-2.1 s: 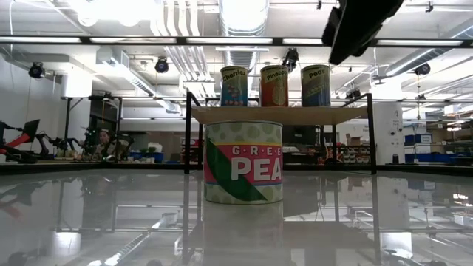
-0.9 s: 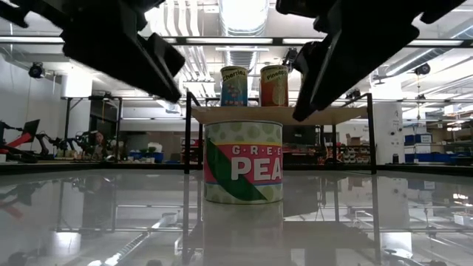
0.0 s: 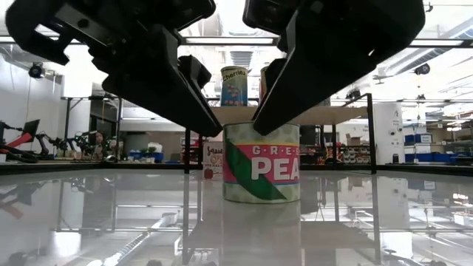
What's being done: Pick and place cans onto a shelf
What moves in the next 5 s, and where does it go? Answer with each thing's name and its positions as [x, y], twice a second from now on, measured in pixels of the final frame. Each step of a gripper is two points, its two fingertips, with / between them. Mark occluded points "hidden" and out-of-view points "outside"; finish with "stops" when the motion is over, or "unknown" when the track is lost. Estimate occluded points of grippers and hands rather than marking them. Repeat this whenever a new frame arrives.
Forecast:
short green peas can with pink label: [262, 162] [263, 162] [268, 162] [284, 111] [307, 9] [323, 40] [337, 68] [344, 80] [342, 86] [341, 91] [342, 95]
robot's left gripper: [219, 133]/[215, 132] [220, 130]/[216, 130] [206, 40]/[201, 36] outside outside outside outside stops
robot's right gripper: [261, 125]/[251, 135] [259, 128]/[251, 134] [269, 145]/[255, 151] [283, 80]/[267, 99] outside/[305, 11] [311, 25]/[322, 32] [326, 59]/[339, 64] [337, 71]/[350, 77] [327, 75]/[340, 82] [332, 91]/[343, 96] [330, 76]/[344, 82]

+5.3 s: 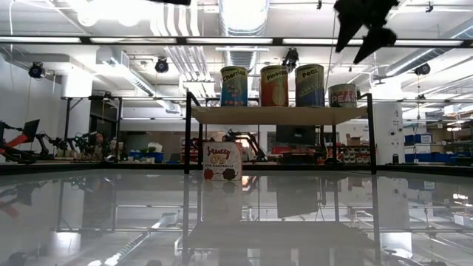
Saucy O's can: [222, 160] [222, 160] [222, 160] [222, 160] [222, 160] [222, 160] [223, 160] [223, 160] [232, 113] [246, 34] [272, 26]
robot's left gripper: [190, 1]/[189, 1] [191, 59]/[189, 59] [182, 38]/[181, 37] [166, 30]/[164, 29] [166, 31]/[163, 30] [166, 30]/[164, 29] [166, 30]/[164, 29] [167, 30]/[164, 29] [167, 30]/[164, 29] [168, 27]/[166, 26] [174, 18]/[172, 17]
robot's right gripper: [336, 52]/[353, 62] outside/[332, 25] [286, 13]/[299, 42] [232, 60]/[255, 78] [213, 111]/[240, 119] [211, 134]/[239, 138] [209, 137]/[238, 140] [209, 147]/[239, 148] [212, 143]/[235, 144] [235, 24]/[255, 47] outside/[290, 7]

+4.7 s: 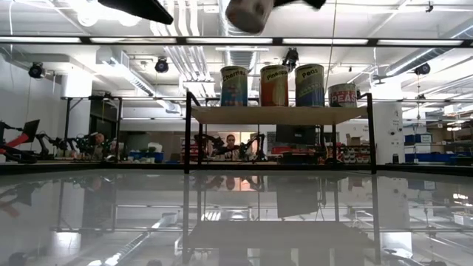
Saucy O's can: [251, 7] [283, 38] [314, 76] [324, 93] [323, 99] stops
robot's left gripper: [172, 22]/[169, 21] [174, 18]/[172, 17] [175, 16]/[173, 15] [176, 15]/[173, 14] [176, 15]/[173, 14] [175, 15]/[173, 14] [176, 15]/[174, 14] [177, 12]/[175, 11] stops
robot's right gripper: outside/[262, 13] [295, 16]/[309, 24] [314, 70]/[328, 72] [316, 86]/[329, 87] [318, 92]/[332, 93] [320, 92]/[337, 93] [316, 48]/[333, 56] outside outside outside outside

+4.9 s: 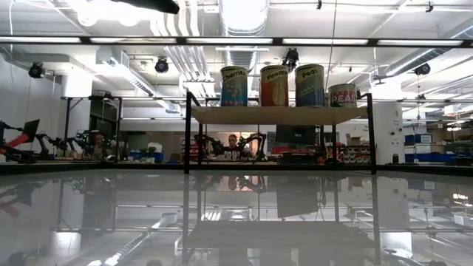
robot's right gripper: outside outside outside outside outside [417, 29]/[449, 52] [283, 1]/[300, 16] [298, 32]/[313, 34] [302, 84]/[315, 84] [311, 100]/[322, 98] [310, 105]/[322, 103]

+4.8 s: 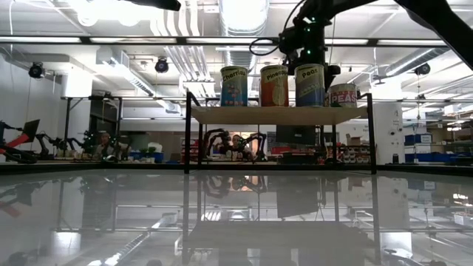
robot's right gripper: [311, 100]/[322, 99] [310, 106]/[323, 104] [304, 95]/[318, 94] [307, 88]/[314, 88] [316, 101]/[316, 101] [321, 102]/[321, 102] [322, 103]/[322, 103] [322, 103]/[323, 103] [323, 103]/[323, 103] [323, 102]/[323, 102] [321, 82]/[321, 82]

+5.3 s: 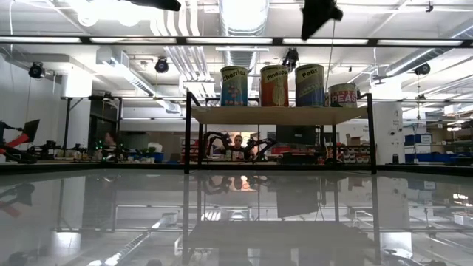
robot's left gripper: [180, 7]/[178, 6] [180, 7]/[178, 6] [183, 1]/[181, 0] [183, 1]/[181, 0] [183, 1]/[181, 0] [183, 1]/[181, 0] [183, 1]/[181, 0] [173, 4]/[170, 3] outside [111, 2]/outside [104, 28]/[101, 26]
robot's right gripper: [304, 43]/[304, 43] [329, 49]/[330, 49] [348, 78]/[349, 78] [348, 85]/[348, 86] [340, 66]/[340, 66] [348, 85]/[348, 85] [344, 96]/[344, 96] [337, 65]/[337, 65] [358, 16]/[358, 16] [367, 39]/[366, 39] [367, 65]/[366, 65]

